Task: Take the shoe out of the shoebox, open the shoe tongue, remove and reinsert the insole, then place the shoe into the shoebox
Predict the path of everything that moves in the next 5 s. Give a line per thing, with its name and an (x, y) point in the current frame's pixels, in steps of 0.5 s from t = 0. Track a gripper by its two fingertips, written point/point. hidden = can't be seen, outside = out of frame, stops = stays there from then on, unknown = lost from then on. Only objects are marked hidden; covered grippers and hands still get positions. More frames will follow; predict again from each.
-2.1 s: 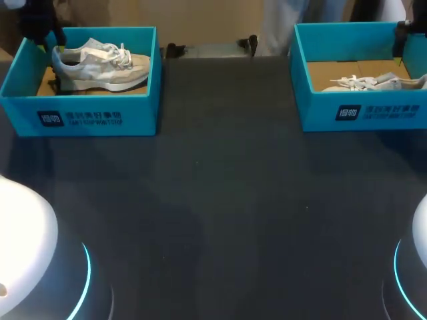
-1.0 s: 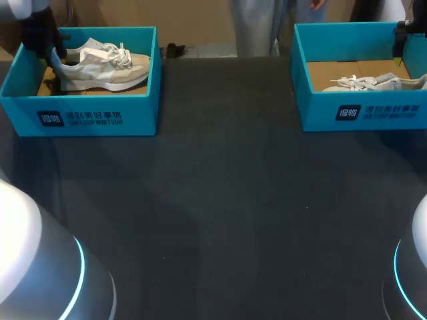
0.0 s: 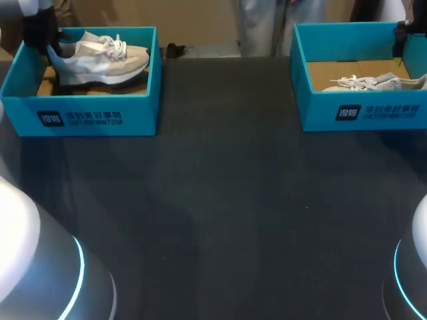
beige and white sneaker: (98, 62) (89, 35) (75, 15) (58, 0) (60, 0) (73, 5) (102, 22) (141, 45) (176, 67) (204, 89) (231, 111)
robot's left gripper: (56, 63)/(51, 62) (42, 38)/(37, 38) (19, 11)/(14, 10) outside outside (17, 6)/(11, 5) (43, 23)/(37, 22) (83, 47)/(77, 46) (116, 66)/(109, 65) (147, 92)/(141, 91) (179, 115)/(172, 114)

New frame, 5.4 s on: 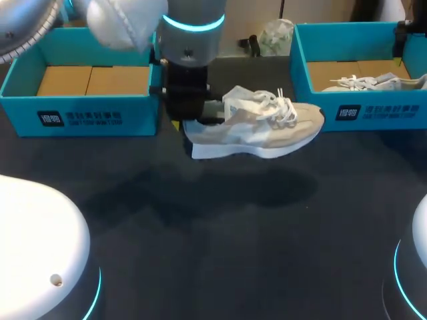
beige and white sneaker: (252, 129) (254, 160) (252, 182) (250, 188) stops
robot's left gripper: (186, 129)/(180, 128) (191, 159)/(185, 158) (194, 177)/(189, 176) (201, 183)/(183, 180) (216, 163)/(180, 160) (197, 151)/(159, 156) (191, 146)/(155, 156) (181, 133)/(147, 151) (162, 137)/(134, 164) (158, 138)/(133, 168) (150, 135)/(135, 166)

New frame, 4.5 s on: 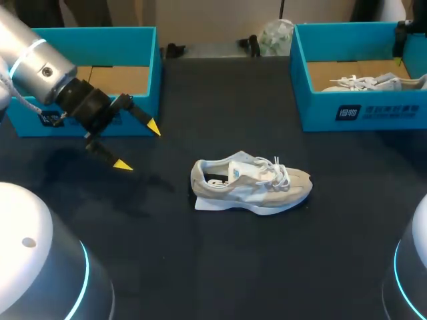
robot's left gripper: (158, 138)/(133, 168) (150, 135)/(135, 166) (146, 151)/(140, 183) (146, 169)/(145, 199) (148, 174)/(148, 203) (151, 172)/(151, 201) (173, 171)/(173, 199) (193, 172)/(193, 200) (204, 176)/(206, 203) (213, 177)/(214, 204) (216, 181)/(217, 205)

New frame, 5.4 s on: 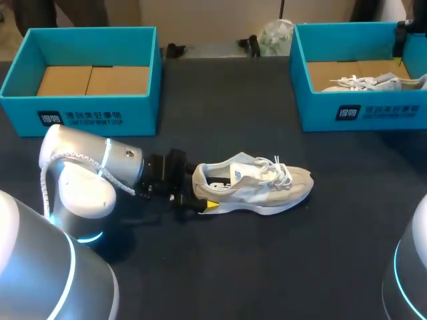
robot's right gripper: (400, 66)/outside (398, 65)/outside (373, 67)/(411, 67) (329, 80)/(369, 84) (301, 97)/(341, 99) (297, 96)/(337, 98) (267, 115)/(308, 114) (241, 131)/(281, 129) (231, 151)/(268, 146) (229, 155)/(265, 148) (222, 171)/(257, 164)

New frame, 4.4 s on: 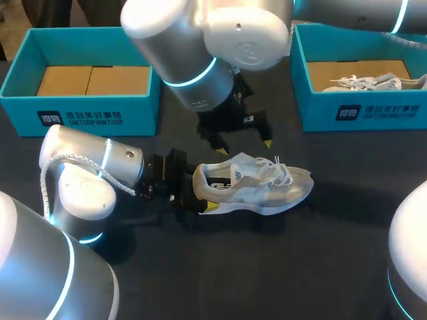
robot's right gripper: (230, 152)/(267, 146) (221, 168)/(256, 161) (224, 180)/(258, 174) (234, 184)/(266, 176) (245, 176)/(278, 167) (258, 166)/(270, 163) (282, 161)/(284, 161) (302, 168)/(303, 168) (303, 175)/(315, 174) (298, 169)/(331, 166) (290, 149)/(324, 146)

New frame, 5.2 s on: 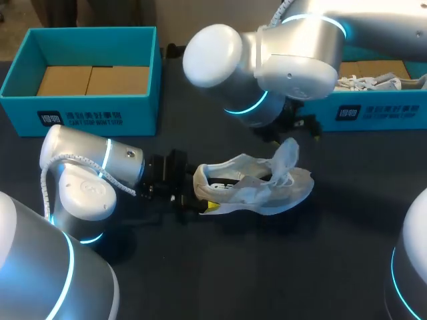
robot's right gripper: (281, 141)/(316, 137) (261, 119)/(295, 103) (245, 112)/(265, 88) (249, 110)/(249, 109) (245, 136)/(245, 136) (244, 163)/(244, 163) (239, 177)/(239, 177) (241, 181)/(241, 177) (237, 186)/(237, 175) (232, 192)/(232, 179) (230, 191)/(230, 190)

